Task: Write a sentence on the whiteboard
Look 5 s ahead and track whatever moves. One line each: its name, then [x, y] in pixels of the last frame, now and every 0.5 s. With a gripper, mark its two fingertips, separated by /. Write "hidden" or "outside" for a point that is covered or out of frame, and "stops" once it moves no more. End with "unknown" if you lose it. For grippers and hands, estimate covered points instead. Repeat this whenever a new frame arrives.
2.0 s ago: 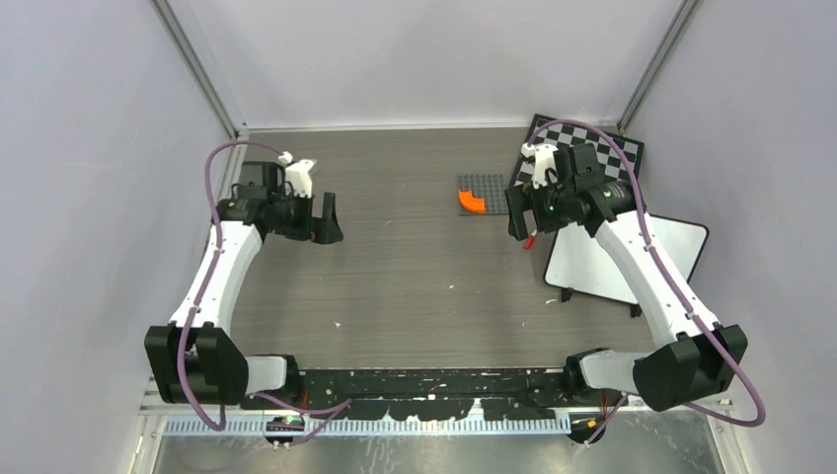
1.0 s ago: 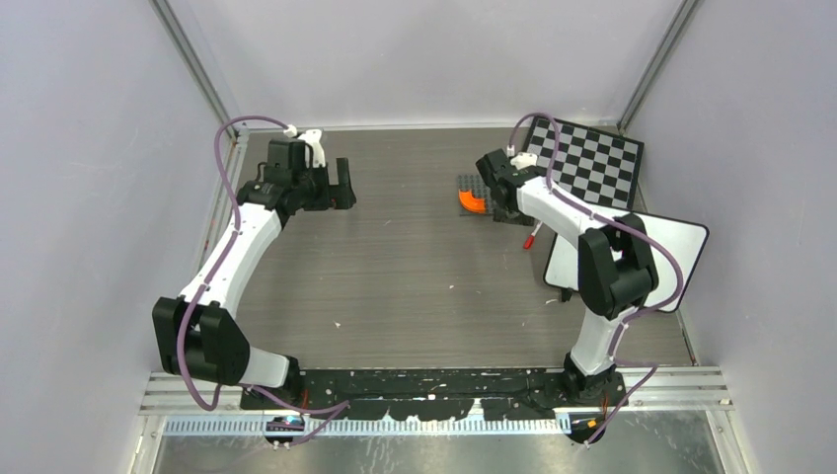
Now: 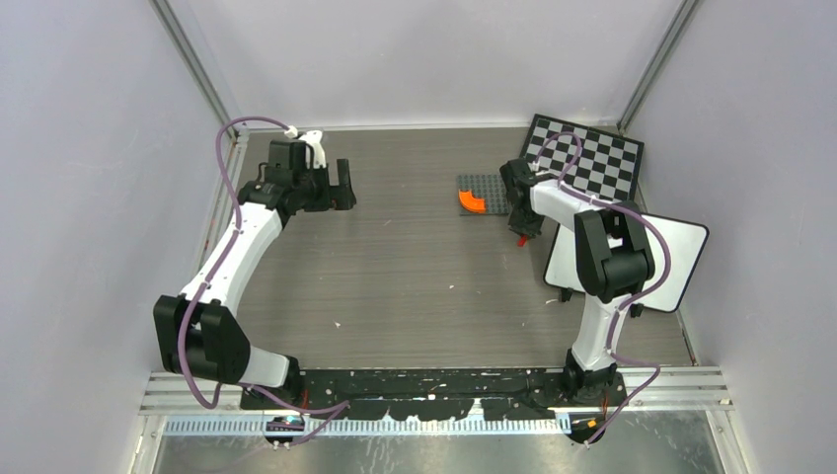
white marker pen: [531, 225] [495, 236] [424, 215] [395, 217] [378, 218] stops
red marker cap: [522, 241] [491, 253] [433, 240] [407, 238] [391, 237] stops
robot's left gripper: [317, 201]/[354, 200] [322, 209]/[355, 205] [368, 215]/[386, 205] [398, 205]/[398, 204] [377, 199]/[378, 198] stops
robot's right gripper: [523, 236]/[527, 237] [493, 246]/[493, 246] [432, 232]/[433, 232] [400, 240]/[407, 237] [507, 245]/[527, 248] [553, 273]/[569, 279] [563, 284]/[576, 289] [565, 290]/[571, 293] [546, 268]/[556, 271] [547, 255]/[560, 240] [565, 294]/[556, 273]

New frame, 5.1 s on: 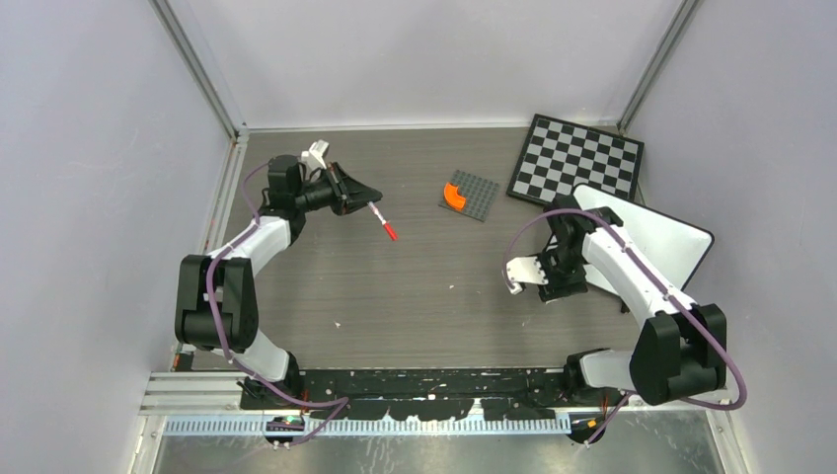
white marker pen: [378, 215] [375, 213] [366, 207] [356, 199] [343, 197] [332, 196] [331, 201] [331, 207] stops
red marker cap: [390, 232] [386, 229] [378, 223] [370, 215] [358, 211] [348, 209] [346, 215] [344, 221] stops
black-framed whiteboard: [630, 249] [632, 249] [621, 245] [600, 237] [532, 234] [468, 241] stops
robot's left gripper: [380, 196]/[380, 194] [376, 194]/[376, 192] [365, 187]/[365, 185] [355, 181]/[355, 179] [340, 178]/[341, 176] [329, 176]/[330, 174] [329, 178]/[329, 176] [330, 186]/[331, 184] [326, 189]/[327, 187] stops
robot's right gripper: [565, 294]/[556, 273] [564, 283]/[552, 269] [564, 279]/[556, 271] [541, 261]/[539, 259] [466, 272]/[462, 271] [433, 299]/[420, 299] [434, 309]/[403, 295] [481, 238]/[507, 213] [495, 279]/[521, 279] [495, 281]/[512, 280] [489, 286]/[499, 285]

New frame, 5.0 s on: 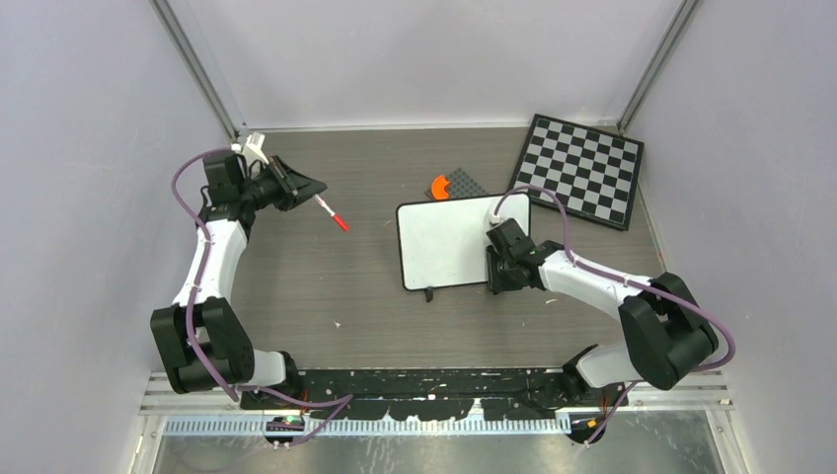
white marker pen: [326, 207] [324, 206] [320, 208] [324, 225] [357, 265] [373, 283] [385, 291] [376, 248] [378, 210] [408, 211] [419, 195]
red marker cap: [340, 223] [339, 221] [334, 223] [333, 241] [360, 285] [378, 303] [387, 312] [377, 268] [381, 230] [412, 234] [420, 219]
black-framed whiteboard: [464, 241] [438, 253] [428, 265] [434, 270] [435, 270] [440, 272] [446, 273] stops
robot's left gripper: [323, 188]/[324, 186] [320, 186]/[321, 184] [315, 187]/[316, 185] [321, 203]/[323, 202] [367, 255]/[369, 254] [390, 277]/[392, 276] [401, 283]/[403, 283] [348, 192]/[351, 192] [390, 185]/[392, 186] [421, 183]/[423, 184] [418, 182]/[424, 181]
robot's right gripper: [490, 286]/[498, 286] [474, 295]/[478, 294] [473, 304]/[477, 303] [472, 301]/[494, 289] [492, 299]/[513, 276] [500, 278]/[524, 262] [502, 265]/[526, 254] [491, 201]/[517, 188] [443, 197]/[458, 195] [412, 220]/[421, 218] [408, 213]/[408, 213]

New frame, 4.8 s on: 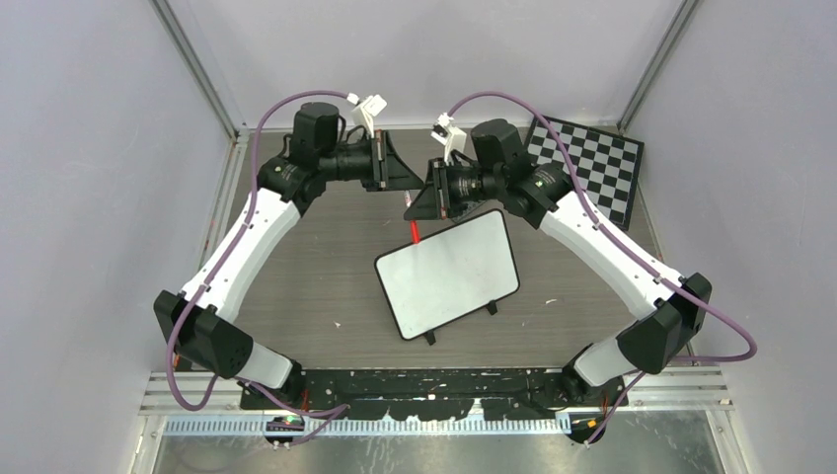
white marker pen: [409, 210] [440, 161] [448, 143] [438, 159] [428, 197] [434, 230] [441, 239] [444, 239] stops
red marker cap: [415, 232] [434, 189] [436, 173] [424, 185] [406, 213] [407, 240] [413, 249] [416, 249] [417, 248] stops
robot's left gripper: [422, 184]/[424, 184] [372, 164]/[388, 156] [425, 187]/[439, 190] [432, 196]/[436, 198] [401, 224]/[404, 229] [404, 256]/[405, 261] [406, 255]/[406, 260] [411, 258]/[412, 264] [411, 256]/[411, 262] [413, 254]/[414, 260] [414, 250]/[415, 260]
robot's right gripper: [408, 214]/[410, 214] [439, 169]/[440, 169] [436, 158]/[436, 158] [428, 168]/[431, 170] [448, 184]/[459, 191] [436, 227]/[440, 228] [435, 241]/[442, 241] stops

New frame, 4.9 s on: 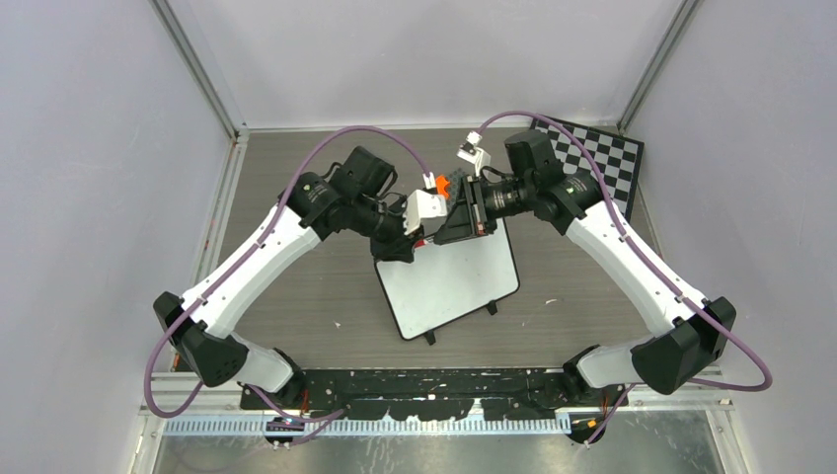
white marker pen: [446, 233] [450, 227] [461, 218] [473, 220] [485, 241] [486, 256] [475, 270] [475, 267] [463, 261] [444, 269] [437, 258]
red marker cap: [418, 244] [416, 236] [394, 232] [360, 237] [322, 262] hidden [322, 284] stops
robot's left gripper: [414, 253]/[414, 260] [413, 231]/[419, 251] [423, 238]/[424, 241] [348, 229]/[350, 231] [318, 272]/[320, 274] [316, 282]/[318, 283] [314, 283]/[322, 289] [317, 277]/[334, 290] [329, 242]/[351, 258] [351, 231]/[367, 240] [362, 235]/[374, 238]
robot's right gripper: [436, 241]/[437, 241] [440, 233]/[442, 234] [446, 226]/[448, 227] [475, 217]/[477, 218] [486, 242]/[488, 241] [484, 258]/[487, 257] [472, 272]/[474, 270] [471, 269]/[473, 267] [460, 264]/[462, 261] [438, 271]/[440, 268] [432, 262]/[434, 258]

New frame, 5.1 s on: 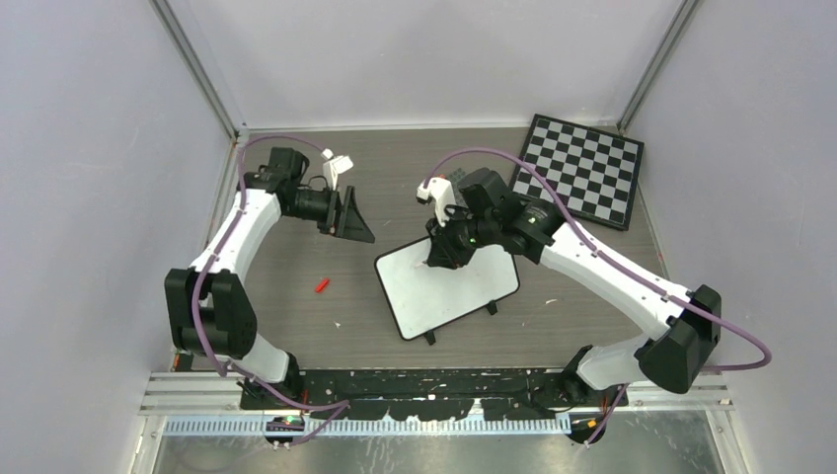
white marker pen: [437, 257] [476, 232] [510, 210] [524, 202] [521, 203] [516, 204] [511, 204] [495, 188] [451, 190] [442, 195] [446, 199]
black-framed whiteboard: [447, 274] [447, 274] [447, 274] [447, 274] [438, 262] [422, 242] [406, 221] [402, 216] stops
robot's left gripper: [363, 236]/[375, 238] [360, 216]/[375, 224] [438, 295]/[422, 319] [439, 330]/[423, 341] [434, 331]/[429, 334] [407, 296]/[403, 299] [392, 276]/[385, 279] [417, 249]/[394, 285] [412, 193]/[422, 234] [433, 215]/[434, 223] [431, 225]/[431, 229]
robot's right gripper: [429, 262]/[431, 258] [459, 241]/[462, 238] [505, 207]/[509, 206] [516, 203]/[520, 202] [515, 204]/[519, 203] [511, 205]/[515, 204] [507, 206]/[510, 205] [490, 189]/[493, 189] [445, 190]/[447, 190] [431, 206]/[433, 206] [432, 214]/[436, 215]

